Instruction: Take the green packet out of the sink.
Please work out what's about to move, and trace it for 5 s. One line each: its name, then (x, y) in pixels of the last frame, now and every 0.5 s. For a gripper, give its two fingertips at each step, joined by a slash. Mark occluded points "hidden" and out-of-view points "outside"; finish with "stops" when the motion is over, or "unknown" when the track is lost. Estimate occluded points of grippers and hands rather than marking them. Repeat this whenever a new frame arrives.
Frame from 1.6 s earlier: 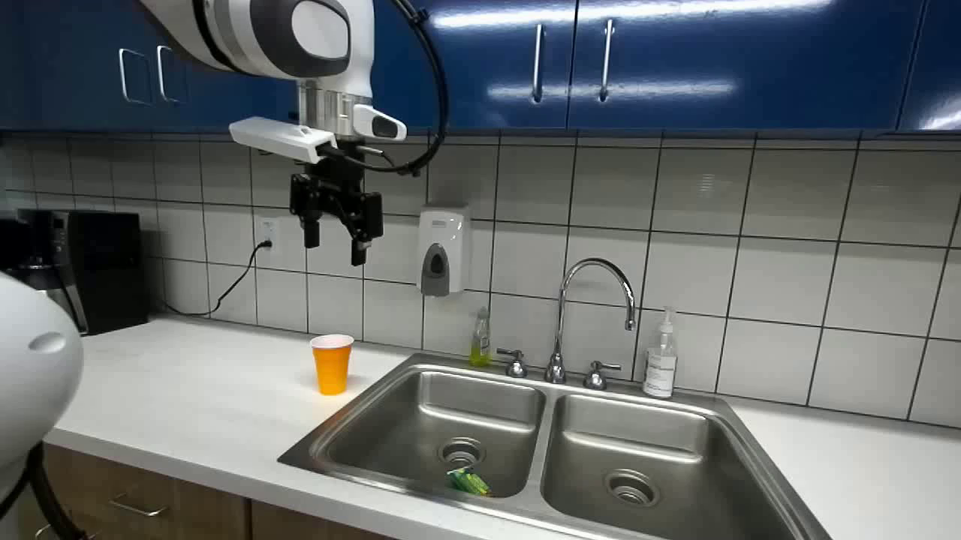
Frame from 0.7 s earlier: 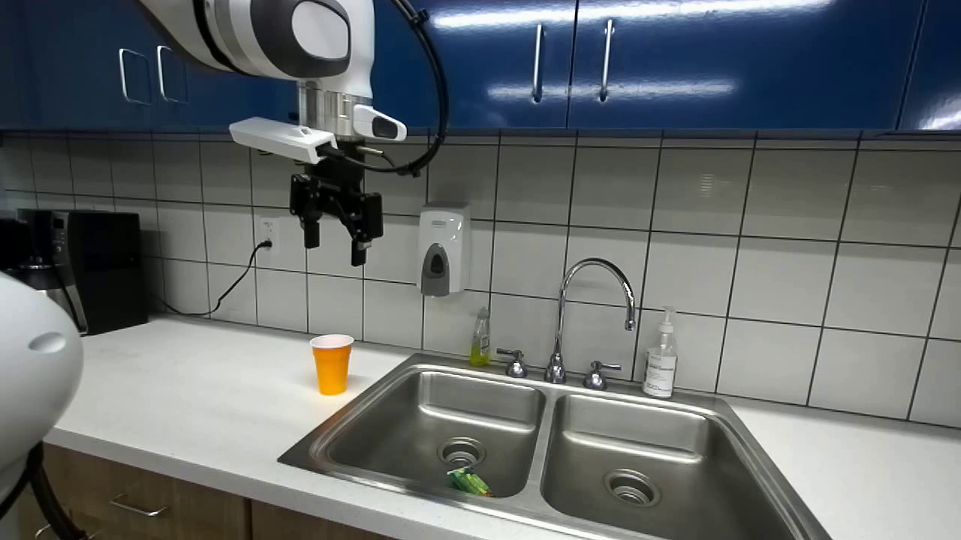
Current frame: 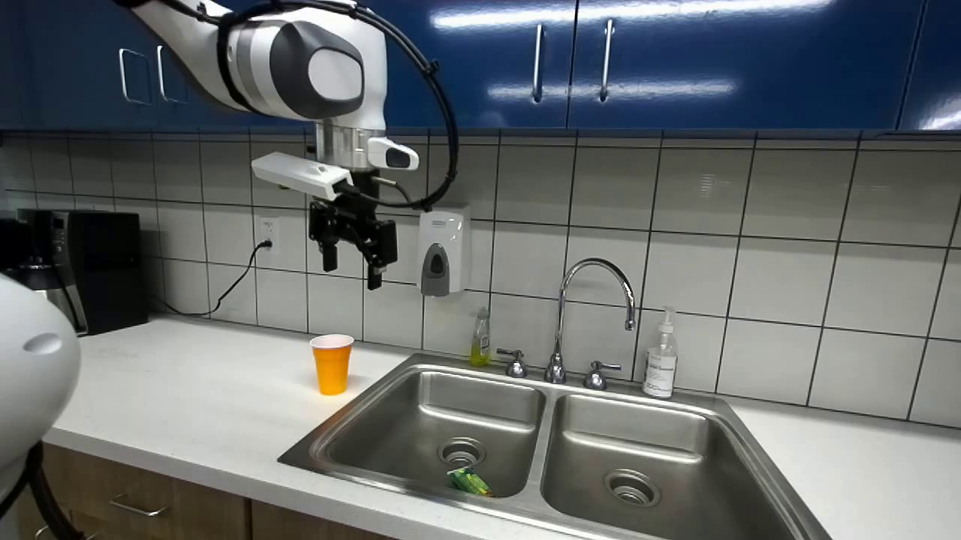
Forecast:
gripper: (375, 287)/(332, 272) (414, 336)/(374, 321) (440, 370)/(401, 357) (463, 402)/(426, 388) (484, 430)/(447, 416) (492, 453)/(455, 438) (494, 468)/(458, 452) stops

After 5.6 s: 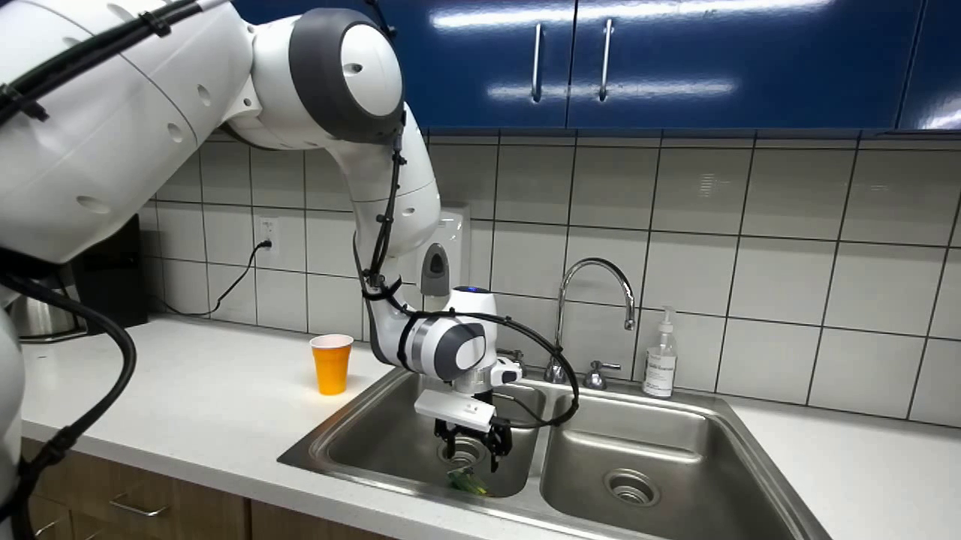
gripper: (494, 469)/(452, 459) (488, 471)/(445, 464) (496, 472)/(453, 467) (502, 473)/(460, 472) (503, 476)/(461, 476) (498, 480)/(455, 481) (491, 487)/(449, 488) (486, 485)/(444, 487) (482, 493)/(456, 495) (480, 493)/(462, 495) (481, 491)/(463, 492)

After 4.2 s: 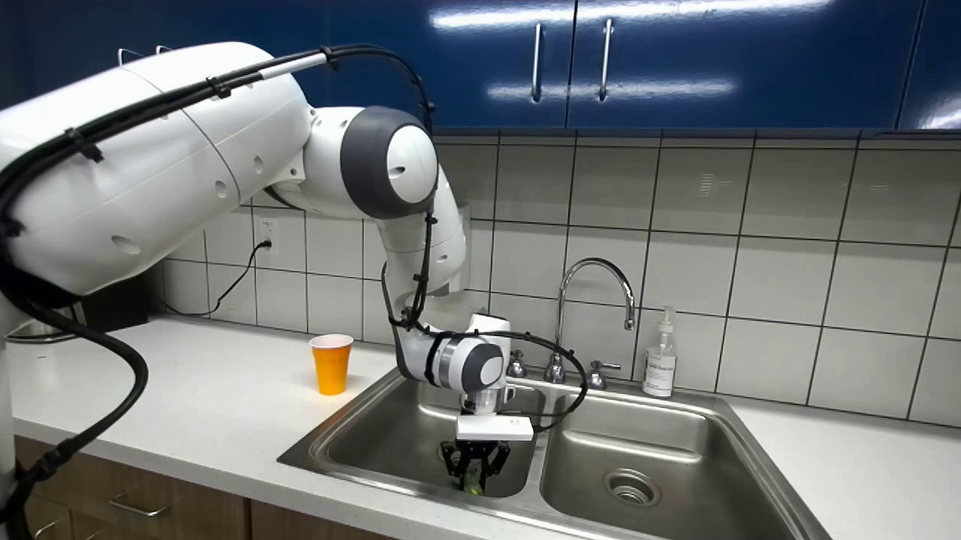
green snack packet: (471, 483) (475, 480) (478, 477) (480, 473) (477, 463) (469, 452) (455, 440) (440, 428) (422, 418) (393, 416) (364, 414)
gripper: (480, 493)/(462, 495) (480, 493)/(462, 495) (483, 487)/(465, 488) (488, 472)/(470, 472) (488, 464)/(469, 462) (482, 450)/(464, 448) (475, 433)/(456, 432) (462, 422)/(443, 420) (437, 415)/(417, 414) (410, 408)/(390, 409) (382, 410)/(361, 411)

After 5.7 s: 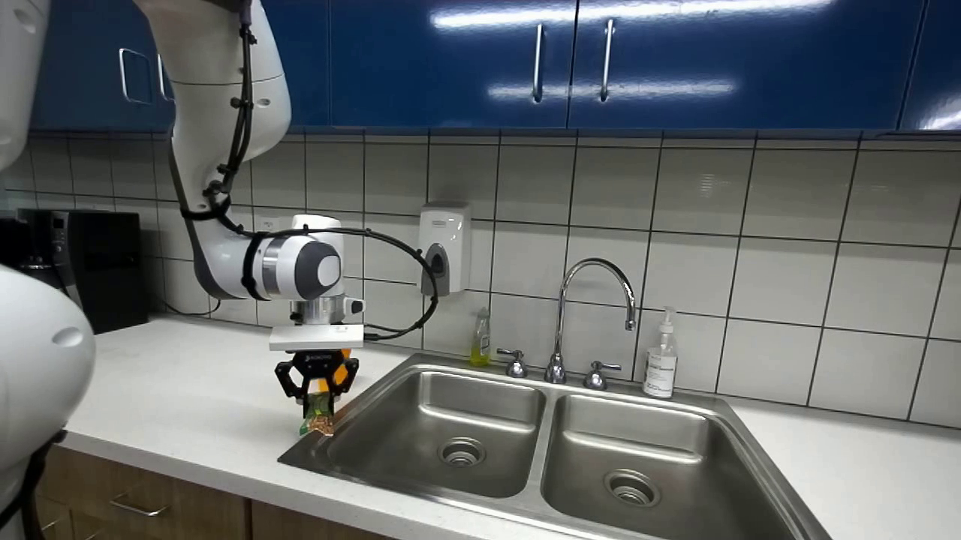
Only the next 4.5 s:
green snack packet: (318, 414) (285, 413) (258, 415) (248, 422) stops
gripper: (331, 413)/(309, 416) (299, 412)/(276, 415) (270, 415)/(246, 419) (260, 420)/(236, 424) (264, 421)/(236, 425) (273, 415)/(222, 422) (284, 408)/(233, 414) (296, 400)/(246, 405) (337, 405)/(288, 406) (376, 411)/(327, 408)

